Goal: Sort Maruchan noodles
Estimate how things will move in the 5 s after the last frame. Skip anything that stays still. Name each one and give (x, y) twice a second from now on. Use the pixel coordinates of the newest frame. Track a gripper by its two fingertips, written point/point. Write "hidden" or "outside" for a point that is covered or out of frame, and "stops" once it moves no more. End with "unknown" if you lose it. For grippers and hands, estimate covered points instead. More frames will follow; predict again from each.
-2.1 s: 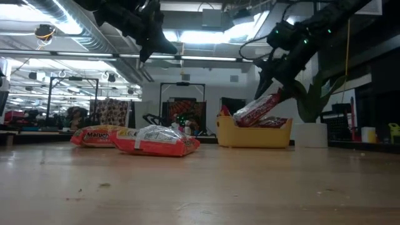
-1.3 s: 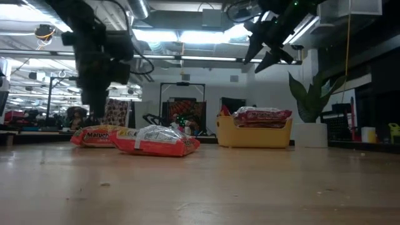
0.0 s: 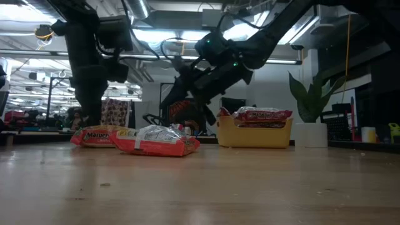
orange noodle packet: (103, 136) (103, 136) (102, 136) (107, 136) (111, 136) (112, 136) (112, 136) (112, 136) (108, 135) (109, 105) (102, 71)
robot's left gripper: (97, 123)/(99, 122) (80, 123)/(86, 119) (71, 141)/(81, 137) (85, 146)/(97, 137) (80, 153)/(93, 144) (78, 153)/(90, 145) (76, 153)/(86, 146) (75, 154)/(86, 147) (96, 137)/(105, 129) (116, 111)/(123, 103) (116, 66)/(122, 56)
robot's right gripper: (160, 109)/(170, 121) (155, 101)/(166, 114) (156, 101)/(166, 113) (150, 119)/(161, 134) (147, 117)/(158, 132) (141, 114)/(151, 130) (142, 117)/(152, 133) (118, 116)/(132, 138) (124, 131)/(128, 136) (126, 117)/(126, 118) (110, 74)/(110, 74)

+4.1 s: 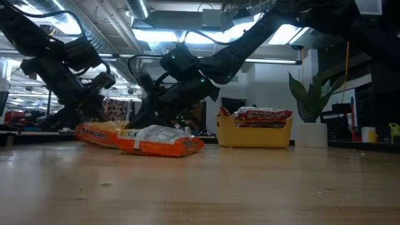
orange noodle packet: (107, 134) (110, 98) (92, 66) (48, 29) (13, 22) hidden hidden hidden hidden hidden hidden
robot's left gripper: (99, 133)/(108, 126) (120, 104)/(126, 95) (111, 59)/(117, 49) (95, 17)/(97, 6) outside outside (74, 2)/outside (64, 2)/outside (58, 10)/outside (104, 27)/(106, 15) (127, 59)/(130, 49)
robot's right gripper: (125, 132)/(126, 133) (125, 110)/(125, 110) (105, 68)/(105, 68) (66, 20)/(66, 20) outside outside outside outside (173, 49)/(181, 57) (252, 19)/(260, 23) (198, 86)/(222, 107)

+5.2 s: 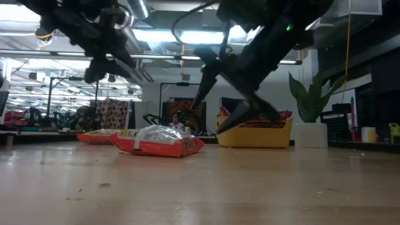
orange noodle packet: (157, 141) (157, 141) (156, 137) (154, 128) (157, 139) (158, 139) (156, 138) (143, 130) (112, 106) (53, 43) (20, 43)
robot's left gripper: (131, 76)/(135, 67) (140, 119)/(145, 112) (142, 141)/(146, 134) (129, 154)/(134, 149) (128, 156)/(133, 151) (127, 158)/(133, 155) (127, 158)/(133, 155) (122, 143)/(129, 137) (122, 74)/(126, 63) (108, 14)/outside outside
robot's right gripper: (190, 112)/(215, 132) (186, 118)/(211, 139) (184, 115)/(209, 136) (185, 115)/(209, 136) (184, 113)/(208, 134) (181, 115)/(205, 137) (159, 131)/(180, 157) (154, 126)/(161, 136) (128, 98)/(131, 101) (49, 28)/(51, 31) outside

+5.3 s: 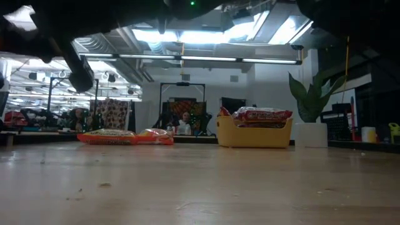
orange noodle packet: (0, 43) (0, 75) (0, 80) (0, 84) (0, 80) hidden hidden hidden (0, 78) hidden hidden
robot's left gripper: outside outside outside (96, 0)/outside (98, 4)/outside (97, 4)/outside (90, 32)/(92, 19) (65, 37)/(66, 24) (26, 71)/(24, 66) outside outside

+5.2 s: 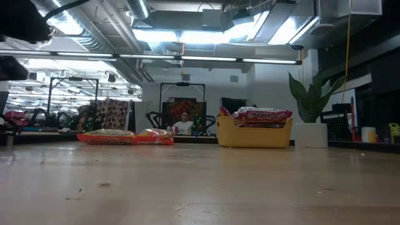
translucent gray bin: hidden hidden hidden (1, 123) (5, 125) (9, 125) (11, 125) stops
robot's left gripper: outside outside outside outside outside (38, 31)/(38, 31) (13, 81)/(10, 79) (73, 38)/(67, 30) (95, 31)/(95, 27) (130, 69)/(133, 68) (136, 109)/(139, 106)
robot's right gripper: outside outside outside outside outside outside (151, 16)/(160, 22) (128, 3)/(138, 13) (128, 19)/(138, 27) (182, 27)/(188, 31) (208, 42)/(211, 46)

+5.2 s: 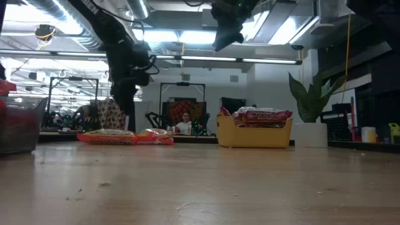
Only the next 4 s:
orange noodle packet: (107, 137) (110, 137) (113, 138) stops
robot's left gripper: (129, 115)/(132, 114) (118, 135)/(123, 133) (110, 137)/(116, 130) (133, 137)/(138, 128) (149, 136)/(152, 123) (164, 88)/(166, 74) (141, 41)/(144, 28) (107, 95)/(113, 81) (103, 125)/(113, 112)
robot's right gripper: (213, 48)/(216, 52) (220, 51)/(222, 55) (221, 51)/(223, 55) (223, 47)/(224, 53) (238, 22)/(238, 31) outside outside (218, 33)/(220, 45) (175, 85)/(181, 93)

